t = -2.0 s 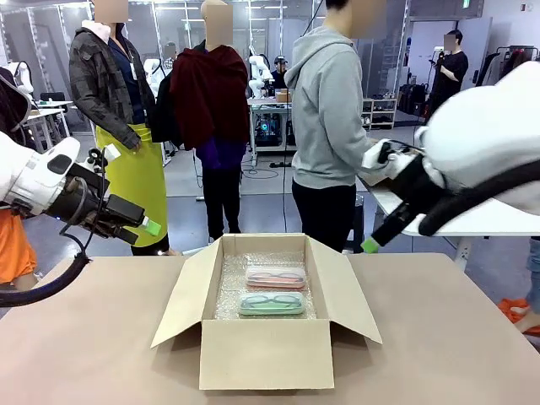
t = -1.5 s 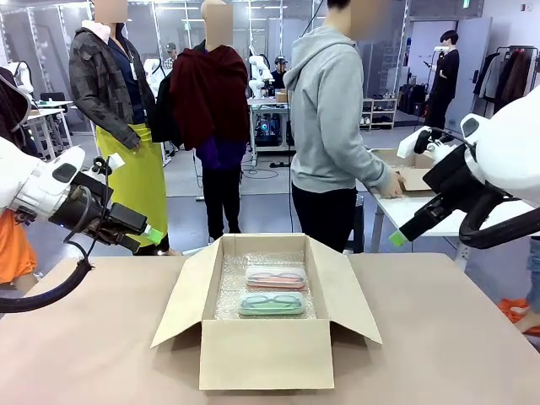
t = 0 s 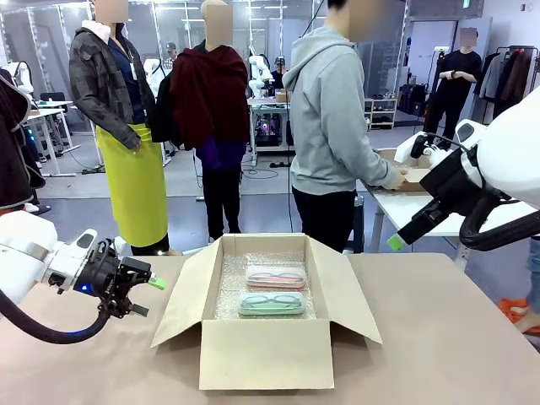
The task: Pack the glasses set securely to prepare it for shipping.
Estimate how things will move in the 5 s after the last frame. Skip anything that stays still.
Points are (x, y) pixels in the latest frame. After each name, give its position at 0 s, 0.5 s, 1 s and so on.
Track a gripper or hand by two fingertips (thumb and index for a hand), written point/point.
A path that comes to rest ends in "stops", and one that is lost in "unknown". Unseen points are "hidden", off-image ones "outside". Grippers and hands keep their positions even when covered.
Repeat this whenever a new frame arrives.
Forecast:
open cardboard box with glasses cases: (266, 305) (266, 305) (266, 305) (269, 304) (271, 304) (268, 305) (256, 309) (243, 313) (223, 316) (172, 312) (121, 308)
pink glasses case: (276, 277) (276, 277) (276, 277) (277, 277) (278, 277) (277, 277) (268, 281) (260, 284) (244, 286) (199, 283) (154, 280)
green glasses case: (272, 304) (272, 304) (272, 304) (274, 304) (276, 303) (274, 304) (263, 308) (252, 312) (233, 315) (185, 311) (136, 307)
robot's left gripper: (163, 291)/(146, 315) (175, 294)/(160, 319) (177, 291)/(166, 319) (178, 303)/(176, 312) (169, 297)/(169, 298) (170, 292)/(170, 293) (170, 291)/(170, 292) (166, 291)/(166, 292) (119, 290)/(119, 291) (57, 287)/(57, 288) (5, 287)/(5, 288)

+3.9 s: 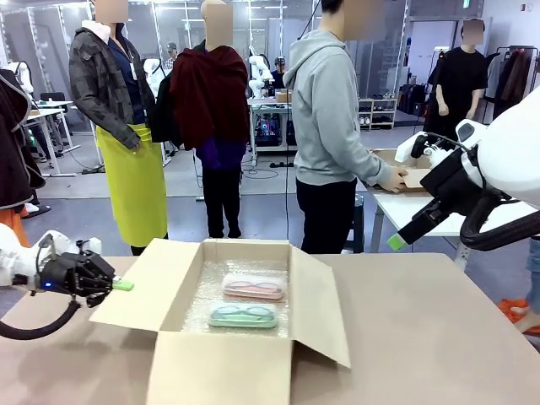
open cardboard box with glasses cases: (233, 316) (182, 313) (132, 309) (108, 307) (103, 307) stops
empty cardboard box lined with bubble wrap: (408, 170) (408, 170) (408, 170) (408, 170) (408, 170) (407, 174) (399, 171) (368, 161) (324, 191) (279, 222) (262, 285)
pink glasses case: (253, 287) (208, 284) (163, 281) (143, 279) stops
green glasses case: (243, 316) (194, 312) (146, 308) (124, 306) stops
hand on the left: (408, 173)/(405, 186) (408, 173)/(405, 186) (408, 173)/(406, 186) (406, 173)/(405, 185) (404, 172)/(402, 184) (391, 175)/(391, 187) (372, 160)/(372, 170) (343, 138)/(351, 147) (280, 160)/(280, 172) (217, 182)/(209, 197) (204, 214)/(215, 223)
hand on the right: outside outside outside outside outside outside (378, 141)/(384, 143) (363, 134)/(371, 136) (340, 169)/(348, 172) (317, 204)/(326, 207) (297, 230)/(306, 236)
robot's left gripper: (128, 291)/(128, 292) (71, 287)/(71, 288) (11, 287)/(12, 288) outside outside outside outside outside (12, 226)/(12, 226) (17, 275)/(25, 257) (24, 277)/(32, 259)

